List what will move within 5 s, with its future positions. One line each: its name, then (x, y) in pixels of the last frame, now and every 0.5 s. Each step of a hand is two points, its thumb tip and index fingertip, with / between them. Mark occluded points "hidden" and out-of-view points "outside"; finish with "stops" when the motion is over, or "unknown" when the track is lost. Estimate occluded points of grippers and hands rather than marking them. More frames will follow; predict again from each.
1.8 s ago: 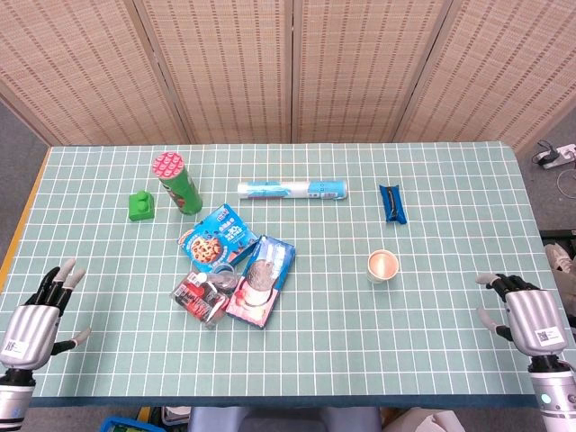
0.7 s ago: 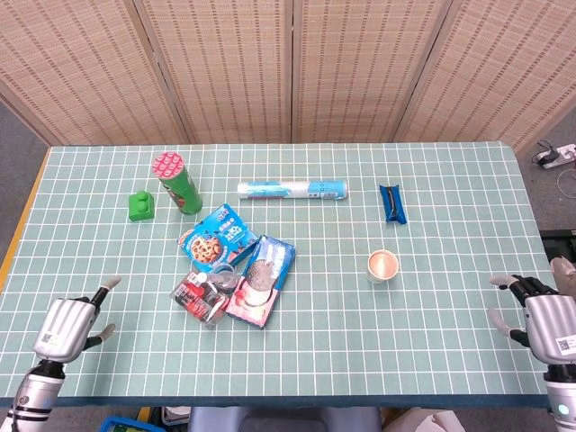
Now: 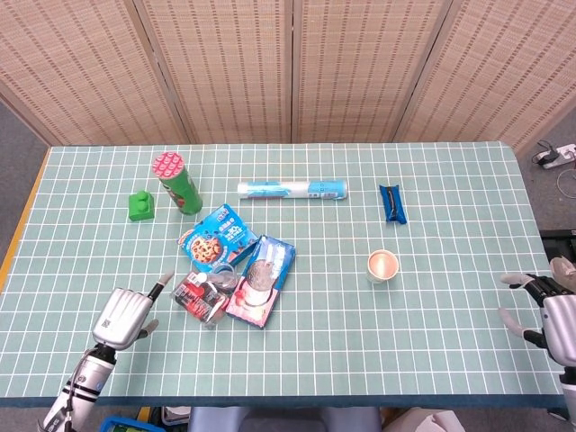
clear test tube with white cap: (215, 280) (217, 280) (222, 281) (228, 279) (228, 279) (228, 279) stops
left robot hand: (157, 321)/(173, 273) (175, 321)/(191, 276) (192, 320)/(211, 276) (207, 313)/(227, 267) (215, 311)/(230, 265) (224, 297)/(233, 257) (230, 288)/(235, 260) (235, 282)/(237, 266) (238, 280)/(237, 267) (236, 278)/(232, 269) (233, 276)/(228, 269)

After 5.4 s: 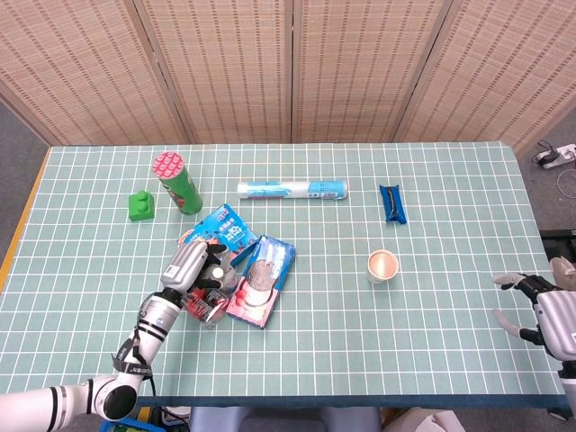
clear test tube with white cap: (222, 278) (222, 278) (220, 278) (215, 281) (197, 277) (169, 261) (166, 255) (153, 250) (160, 253) (156, 256) (164, 262)
left robot hand: (230, 274)/(226, 268) (230, 274)/(226, 267) (228, 271)/(222, 266) (221, 267)/(215, 263) (199, 261)/(191, 257) (177, 248)/(171, 248) (172, 242)/(164, 243) (163, 237)/(154, 238) (170, 241)/(161, 243) (166, 243)/(157, 243) (170, 248)/(163, 248)

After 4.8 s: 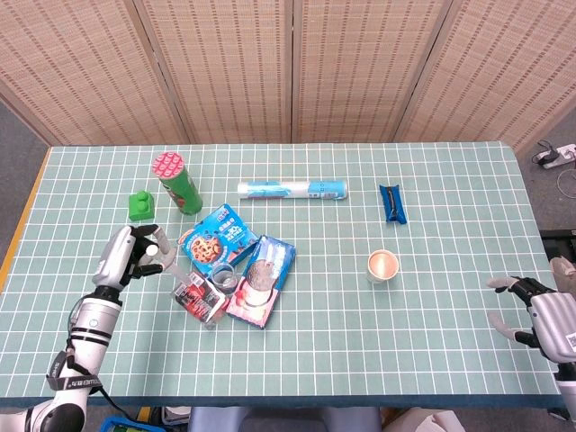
clear test tube with white cap: (169, 266) (156, 257) (149, 252) (162, 255) (197, 264) (214, 264) (213, 263) (212, 265) (217, 269) (219, 273) (219, 276)
left robot hand: (174, 249)/(167, 250) (166, 245)/(157, 246) (161, 240)/(153, 242) (170, 242)/(161, 244) (203, 251)/(193, 251) (221, 250)/(213, 251) (222, 250)/(214, 252) (221, 254)/(214, 255) (224, 258)/(217, 258) (226, 263)/(219, 263) (227, 266)/(219, 267)

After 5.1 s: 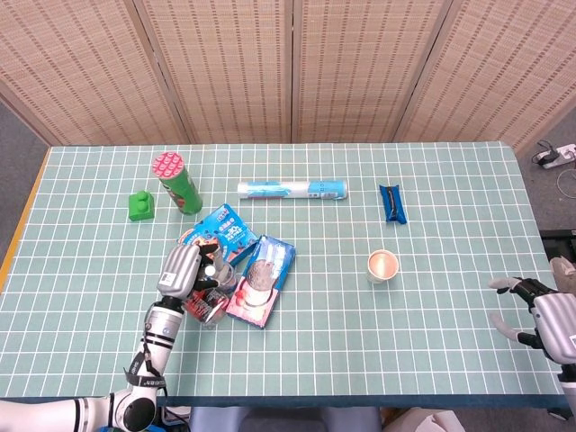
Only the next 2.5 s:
left robot hand: (227, 266)/(220, 267) (224, 280)/(223, 248) (214, 287)/(210, 247) (167, 291)/(161, 250) (109, 308)/(101, 268) (100, 320)/(97, 280)
right robot hand: (491, 315)/(489, 285) (490, 316)/(488, 285) (488, 316)/(486, 286) (485, 316)/(482, 287) (480, 317)/(476, 288) (478, 317)/(474, 287)

